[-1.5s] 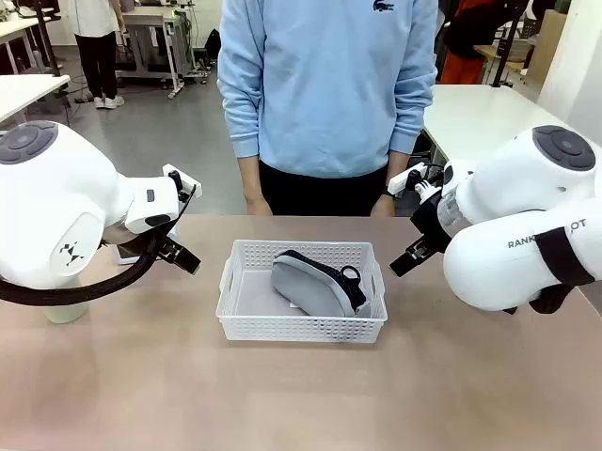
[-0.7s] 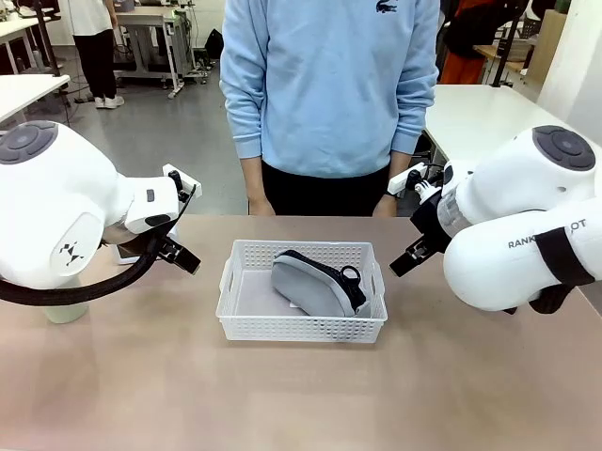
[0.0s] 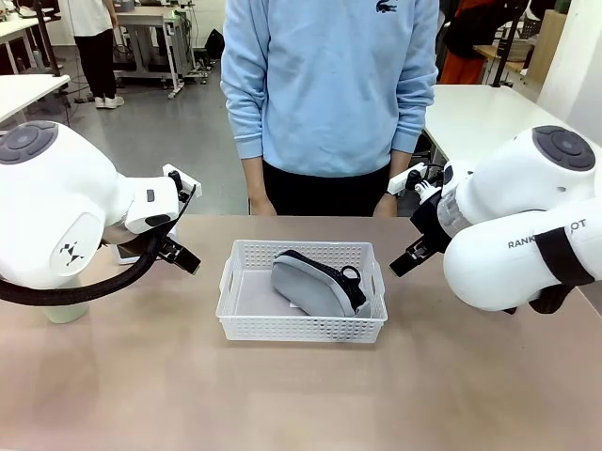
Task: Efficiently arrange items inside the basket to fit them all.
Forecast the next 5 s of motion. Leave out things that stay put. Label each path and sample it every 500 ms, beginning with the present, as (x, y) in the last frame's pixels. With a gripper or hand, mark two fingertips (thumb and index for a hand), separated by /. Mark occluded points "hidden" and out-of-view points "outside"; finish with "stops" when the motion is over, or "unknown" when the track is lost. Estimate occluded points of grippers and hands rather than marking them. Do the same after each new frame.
gray pouch with black zipper: (317, 284) (317, 284) (317, 284) (317, 284) (317, 284) (317, 284) (330, 274) (340, 271) (347, 282) stops
hand on the left: (277, 225)/(269, 239) (276, 225)/(269, 238) (276, 225)/(268, 238) (273, 224)/(265, 237) (276, 204)/(271, 212) (297, 246)/(283, 266) (320, 231)/(306, 248) (342, 222)/(328, 235) (346, 234)/(336, 255) (348, 246)/(337, 269) (317, 225)/(309, 239)
hand on the right: (373, 225)/(381, 238) (372, 224)/(380, 237) (371, 224)/(378, 237) (369, 223)/(376, 236) (362, 199)/(367, 208) (332, 267)/(360, 275) (330, 260)/(356, 274) (332, 257)/(354, 278) (338, 273)/(360, 290) (349, 283)/(366, 300) (361, 238)/(371, 250)
robot's left gripper: (193, 267)/(161, 247) (207, 275)/(179, 262) (42, 191)/(42, 205) outside outside outside stops
robot's right gripper: (425, 247)/(394, 270) (440, 274)/(411, 284) (580, 227)/(582, 192) outside outside outside stops

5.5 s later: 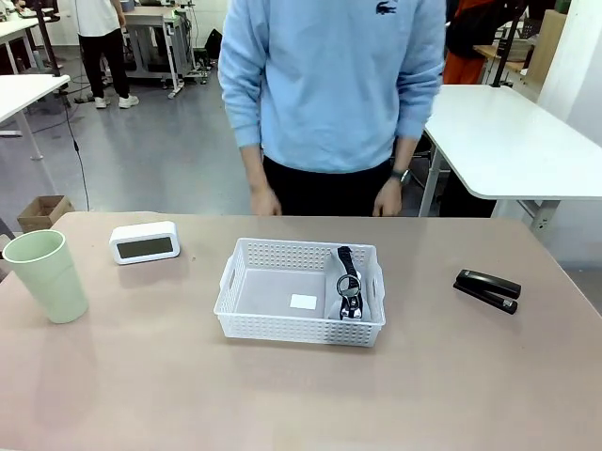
hand on the left: (280, 215)/(274, 225) (255, 224)/(247, 237) (254, 225)/(246, 238) (262, 223)/(254, 236) (275, 223)/(267, 236) stops
hand on the right: (374, 214)/(380, 224) (362, 223)/(371, 236) (366, 224)/(373, 237) (367, 224)/(374, 237) (378, 223)/(384, 236) stops
robot's left gripper: outside outside (76, 187)/(68, 161) (69, 181)/(60, 155) (99, 188)/(101, 159) (124, 216)/(130, 189) (130, 241)/(138, 217) (137, 239)/(143, 214) (139, 246)/(144, 222) (141, 245)/(145, 227) (141, 242)/(142, 237)

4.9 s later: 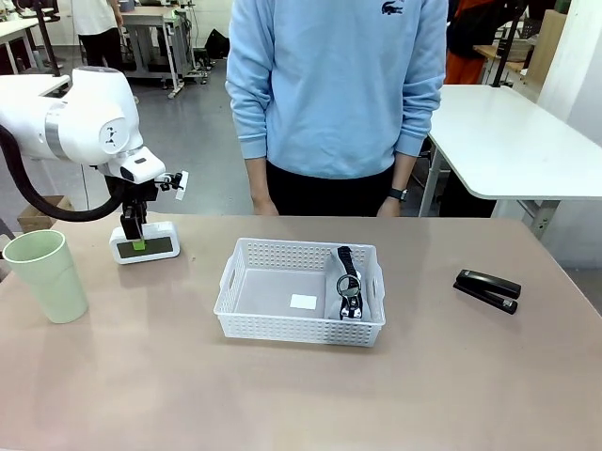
white digital clock: (145, 242) (145, 240) (139, 233) (111, 209) (84, 219) (163, 225) (243, 231) (280, 248) (286, 263) (283, 271) (279, 282)
robot's left gripper: (140, 242)/(142, 236) (140, 245)/(143, 232) (138, 242)/(142, 230) (98, 212)/(106, 198) (76, 227)/(85, 210) (105, 224)/(112, 207) (252, 234)/(247, 217) (287, 257)/(280, 244) (286, 268)/(279, 255) (287, 269)/(277, 253) (289, 268)/(275, 244)

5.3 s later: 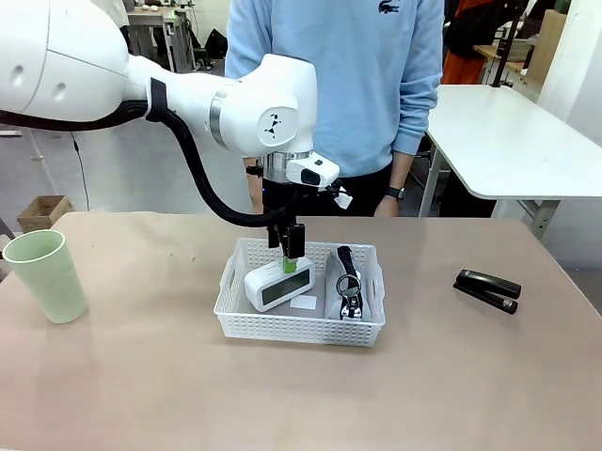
white digital clock: (279, 282) (279, 282) (279, 282) (279, 282) (279, 282) (279, 293) (279, 305) (278, 311) stops
hand on the left: (277, 223)/(269, 236) (277, 223)/(269, 236) (277, 223)/(269, 236) (283, 220)/(278, 231) (266, 251)/(269, 270) (265, 265)/(265, 285) (265, 280)/(262, 301) (267, 279)/(261, 300) (271, 232)/(264, 244) (262, 216)/(255, 225) (255, 222)/(247, 234)
hand on the right: (374, 223)/(381, 236) (374, 223)/(381, 236) (374, 223)/(381, 236) (348, 218)/(354, 228) (281, 240)/(288, 258) (284, 257)/(287, 277) (287, 275)/(287, 296) (291, 278)/(290, 299) (322, 229)/(326, 241) (347, 212)/(354, 222) (353, 219)/(361, 232)
robot's left gripper: (289, 269)/(275, 245) (259, 249)/(253, 224) (67, 225)/(70, 217) outside stops
robot's right gripper: outside outside outside outside outside outside outside outside (577, 207)/(558, 204) (530, 233)/(507, 252) (533, 232)/(510, 250)

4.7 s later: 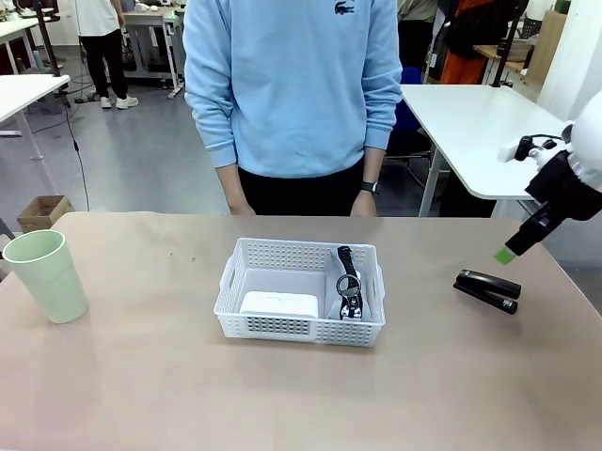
black stapler: (488, 290) (488, 290) (488, 290) (488, 290) (488, 290) (488, 290) (488, 290) (488, 290) (501, 279) (522, 262) (552, 249)
hand on the left: (256, 222)/(248, 233) (254, 222)/(247, 235) (256, 223)/(249, 236) (269, 224)/(262, 237) (277, 225)/(270, 238) stops
hand on the right: (351, 218)/(358, 230) (355, 220)/(362, 233) (359, 223)/(366, 236) (370, 223)/(377, 236) (378, 224)/(385, 237) (379, 224)/(386, 237) (376, 224)/(383, 237) stops
robot's right gripper: (525, 238)/(502, 258) (533, 233)/(511, 251) (524, 233)/(505, 258) (506, 242)/(489, 268) (506, 254)/(491, 280) (493, 273)/(480, 299) (487, 286)/(481, 298) (484, 290)/(482, 294) (486, 286)/(482, 295) (496, 275)/(492, 284) (567, 238)/(564, 248)

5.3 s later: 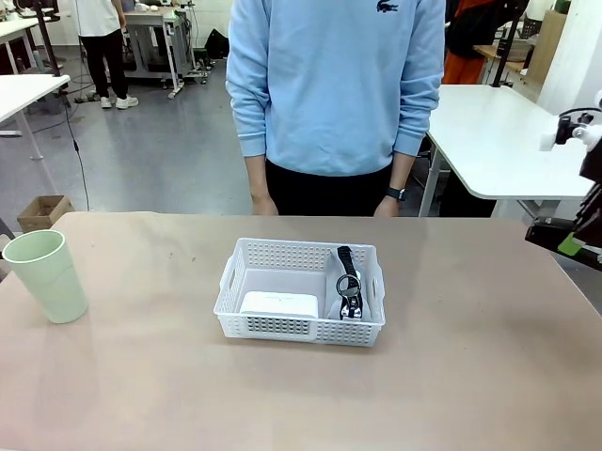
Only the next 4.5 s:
black stapler: (574, 243) (494, 205) (397, 155) (320, 219) (277, 260) (281, 262) (278, 255) (274, 253) (279, 261) (282, 280)
robot's right gripper: (569, 239)/(567, 250) (546, 223)/(543, 235) (393, 154)/(394, 168) (277, 213)/(281, 226) (282, 261)/(286, 273) (275, 267)/(279, 280) (272, 255)/(270, 265) (272, 252)/(270, 261) (276, 260)/(275, 270) (280, 284)/(278, 293)

